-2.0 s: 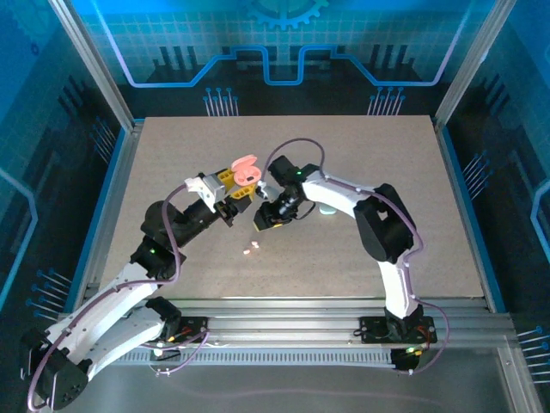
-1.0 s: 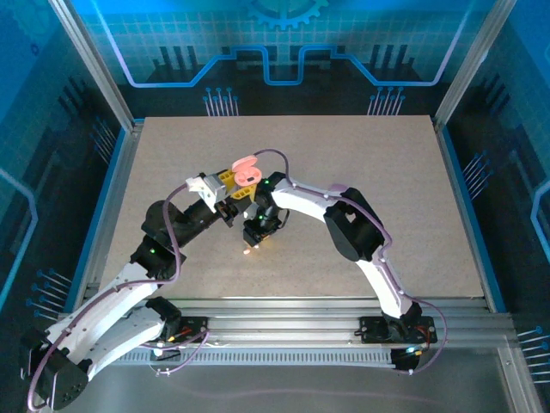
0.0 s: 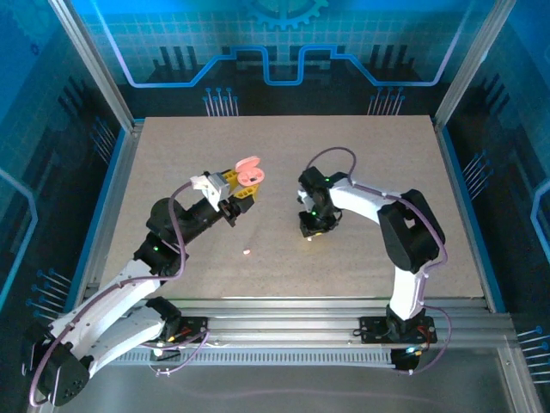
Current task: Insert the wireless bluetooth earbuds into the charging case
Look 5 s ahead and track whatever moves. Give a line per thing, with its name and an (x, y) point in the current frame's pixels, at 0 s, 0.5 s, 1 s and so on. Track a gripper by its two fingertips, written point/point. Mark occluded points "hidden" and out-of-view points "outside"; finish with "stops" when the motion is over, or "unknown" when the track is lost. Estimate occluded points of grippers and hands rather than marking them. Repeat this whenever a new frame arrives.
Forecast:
pink charging case: (249, 171) (251, 171) (252, 171) (253, 171) (253, 170) (253, 170) (252, 170) (252, 170) (252, 169) (255, 171) (260, 176)
pink earbud: (309, 238) (309, 241) (309, 244) (308, 251) (308, 251) (308, 252) (302, 245) (295, 236) (288, 226) (289, 212) (292, 196)
robot's left gripper: (247, 174)/(256, 183) (249, 174)/(258, 184) (251, 174)/(259, 183) (251, 174)/(259, 183) (251, 174)/(259, 183) (251, 174)/(259, 183) (251, 174)/(259, 183) (251, 174)/(259, 183) (249, 173)/(258, 182) (253, 175)/(261, 183) (258, 179)/(266, 187)
robot's right gripper: (306, 235)/(312, 234) (311, 237)/(319, 236) (306, 241)/(314, 240) (300, 249)/(309, 247) (304, 245)/(312, 242) (302, 251)/(310, 248) (302, 250)/(309, 248) (303, 250)/(307, 249) (285, 221)/(288, 222) (285, 207)/(286, 209) (291, 189)/(292, 192)

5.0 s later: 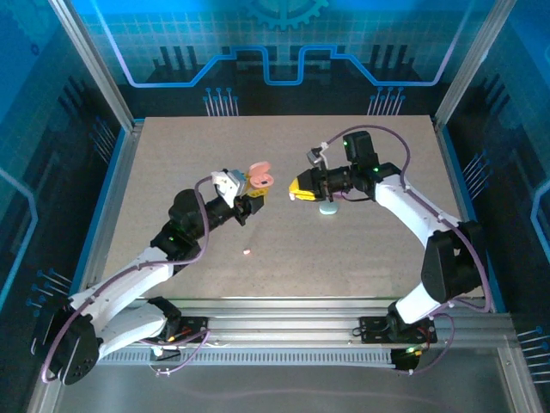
pink charging case: (260, 176) (264, 180) (272, 184) (275, 184) (277, 185) stops
pink earbud: (292, 196) (293, 188) (301, 181) (296, 184) (292, 187) (288, 189) stops
robot's left gripper: (258, 179)/(266, 187) (261, 183)/(269, 191) (270, 186)/(276, 196) (278, 189)/(283, 199) stops
robot's right gripper: (291, 189)/(292, 193) (292, 181)/(293, 185) (300, 174)/(302, 175) (293, 182)/(295, 182) (290, 184)/(292, 185) (287, 184)/(290, 185) (285, 183)/(288, 184) (284, 182)/(287, 183) (282, 186)/(288, 186) (283, 185)/(290, 185) (286, 185)/(293, 184)

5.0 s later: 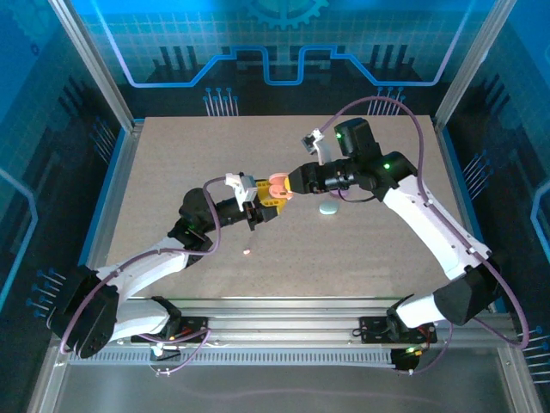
pink charging case: (280, 186) (280, 186) (270, 181) (259, 175) (250, 170) (250, 170) (252, 171) stops
pink earbud: (285, 191) (285, 190) (275, 185) (265, 179) (257, 174) (257, 174) (259, 175) stops
pink earbud: (247, 251) (247, 251) (247, 251) (247, 251) (247, 251) (247, 251) (247, 251) (251, 251) (256, 250) (260, 250) (260, 250)
robot's left gripper: (280, 188)/(284, 198) (280, 188)/(284, 198) (273, 182)/(279, 193) (255, 175)/(262, 186) (249, 171)/(258, 182) (249, 172)/(257, 183) (251, 172)/(259, 183) stops
robot's right gripper: (286, 185)/(293, 184) (289, 185)/(299, 184) (312, 179)/(319, 179) (290, 213)/(299, 214) (242, 236)/(249, 230) (234, 253)/(241, 246) (240, 254)/(246, 247) (244, 252)/(248, 247) (250, 250)/(254, 246) (279, 238)/(286, 236) (252, 237)/(261, 231)

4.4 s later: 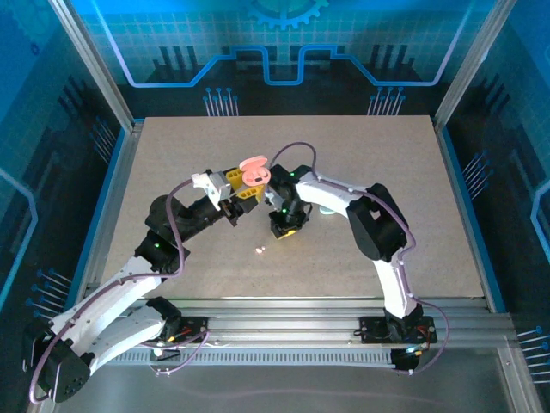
pink charging case: (254, 171) (255, 171) (255, 171) (255, 171) (256, 171) (256, 171) (258, 171) (262, 174) (266, 176) (269, 178) (272, 179)
pink earbud: (261, 176) (262, 176) (262, 176) (262, 175) (262, 175) (262, 175) (264, 176) (268, 178) (272, 180) hidden hidden
pink earbud: (260, 250) (260, 250) (261, 250) (264, 245) (272, 234) (279, 223) (284, 212) (284, 199) (284, 187) (281, 182) (276, 184)
robot's left gripper: (253, 173)/(261, 183) (254, 173)/(262, 183) (254, 173)/(262, 183) (254, 173)/(262, 183) (254, 173)/(262, 183) (255, 173)/(262, 184) (255, 170)/(263, 180) (258, 172)/(266, 181) (263, 177)/(271, 187) (269, 180)/(277, 189) (271, 180)/(278, 190)
robot's right gripper: (279, 237)/(285, 235) (257, 235)/(265, 230) (255, 248)/(261, 242) (256, 253)/(262, 247) (256, 252)/(261, 247) (260, 248)/(265, 245) (285, 198)/(288, 199) (293, 180)/(293, 182) (290, 175)/(291, 176) (277, 177)/(279, 178) (273, 179)/(275, 179)

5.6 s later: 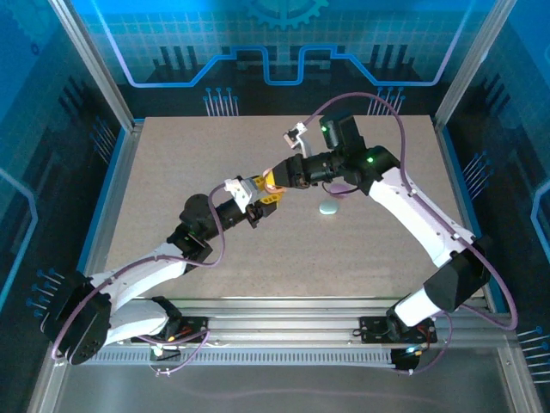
robot's right gripper: (268, 181)/(271, 182) (265, 184)/(269, 184) (265, 183)/(269, 183) (265, 183)/(271, 182) (267, 181)/(274, 179) (271, 179)/(277, 178) (274, 177)/(280, 175) (271, 180)/(275, 178) (276, 176)/(283, 174) (285, 156)/(297, 155) (280, 180)/(291, 181)

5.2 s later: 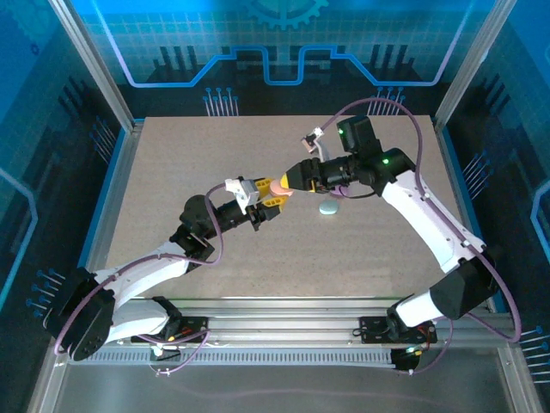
pink charging case: (281, 187) (279, 184) (279, 185) (284, 183) (297, 209) (294, 227) (298, 230) stops
robot's left gripper: (279, 185)/(285, 195) (279, 182)/(285, 193) (278, 182)/(286, 195) (276, 183)/(287, 199) (257, 175)/(275, 195) (254, 176)/(274, 194) (253, 174)/(274, 192) (234, 169)/(262, 182) (188, 181)/(218, 180) (178, 178)/(209, 177) (172, 207)/(201, 205)
robot's right gripper: (283, 184)/(292, 186) (282, 186)/(285, 189) (284, 185)/(286, 188) (289, 184)/(292, 187) (299, 208)/(304, 211) (294, 223)/(299, 226) (301, 224)/(315, 230) (353, 179)/(386, 184) (358, 197)/(386, 195) (352, 199)/(380, 194) (352, 197)/(381, 191)

